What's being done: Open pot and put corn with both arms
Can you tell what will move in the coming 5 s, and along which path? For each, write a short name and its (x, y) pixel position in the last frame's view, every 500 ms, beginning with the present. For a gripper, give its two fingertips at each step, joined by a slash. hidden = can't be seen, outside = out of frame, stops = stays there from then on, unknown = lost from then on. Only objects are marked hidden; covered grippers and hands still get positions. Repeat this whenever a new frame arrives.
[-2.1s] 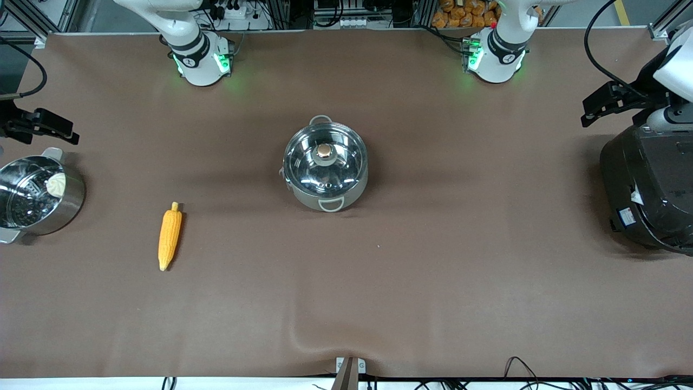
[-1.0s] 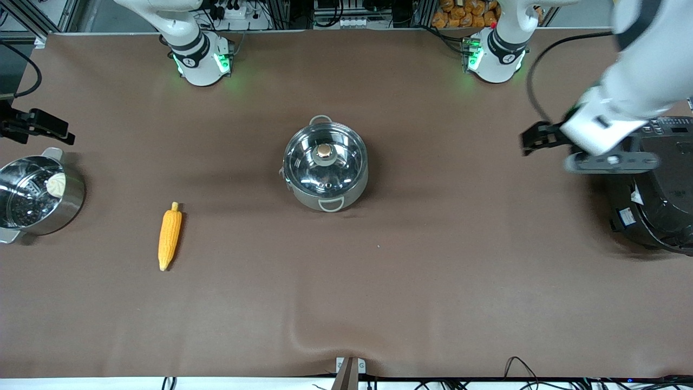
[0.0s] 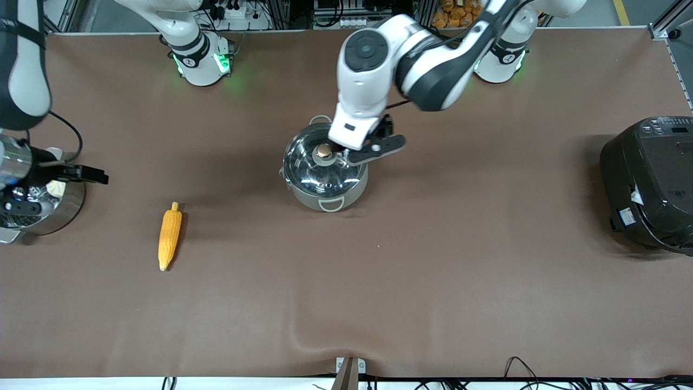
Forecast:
yellow corn cob: (169, 236) (169, 236) (169, 236) (169, 236) (169, 236) (169, 236) (169, 236) (161, 229) (193, 217) (253, 203) (304, 181)
glass pot lid with knob: (324, 157) (324, 157) (324, 157) (324, 157) (327, 156) (329, 155) (332, 154) (394, 147) (446, 151) (489, 162) (493, 170)
robot's left gripper: (343, 153)/(376, 142) (319, 158)/(349, 146) (310, 157)/(338, 147) (311, 156)/(335, 148) (313, 157)/(334, 149) (316, 156)/(331, 150) (323, 145)/(339, 138) (375, 137)/(392, 127) (460, 140)/(477, 130) (493, 160)/(508, 149) (490, 170)/(503, 160)
robot's right gripper: (68, 178)/(105, 180) (95, 194)/(127, 196) (113, 215)/(143, 217) (141, 234)/(170, 233) (154, 238)/(182, 238) (155, 238)/(182, 237) (161, 238)/(178, 238) (154, 231)/(168, 230) (174, 220)/(186, 218) (246, 203)/(259, 199) (294, 184)/(306, 178)

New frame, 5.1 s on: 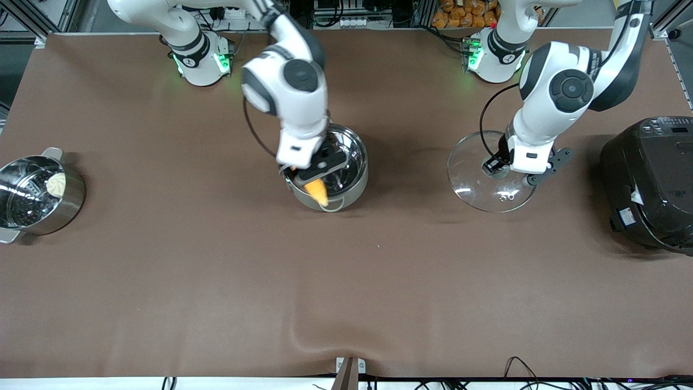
yellow corn cob: (310, 178) (323, 166) (325, 161) stops
glass pot lid with knob: (492, 171) (484, 179) (478, 187) (473, 191) stops
robot's left gripper: (489, 171)/(502, 161) (482, 179)/(493, 170) (475, 188)/(486, 179) (472, 192)/(482, 184) (468, 197)/(484, 184) (474, 201)/(497, 184) (499, 174)/(533, 161) (556, 146)/(598, 141) (574, 114)/(622, 109) (572, 133)/(617, 128) (563, 158)/(607, 153)
robot's right gripper: (300, 181)/(312, 176) (319, 171)/(329, 166) (318, 165)/(328, 161) (319, 163)/(328, 158) (318, 165)/(327, 161) (316, 165)/(334, 156) (305, 169)/(332, 159) (239, 199)/(274, 191) (153, 218)/(191, 212) (69, 183)/(112, 180) (47, 153)/(92, 151)

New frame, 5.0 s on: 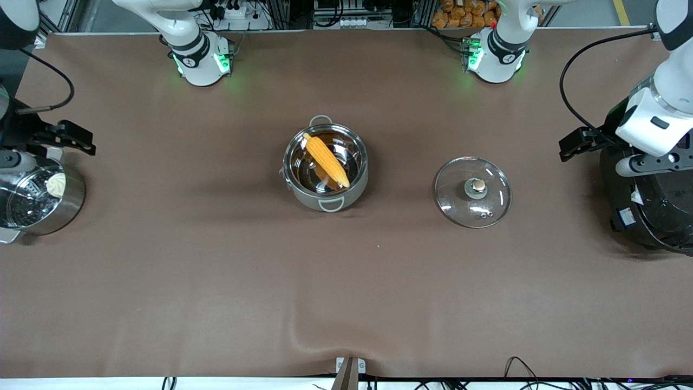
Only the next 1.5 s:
robot's right gripper: (48, 154)/(93, 152) (31, 135)/(76, 135) (31, 139)/(75, 139) (32, 140)/(76, 140)

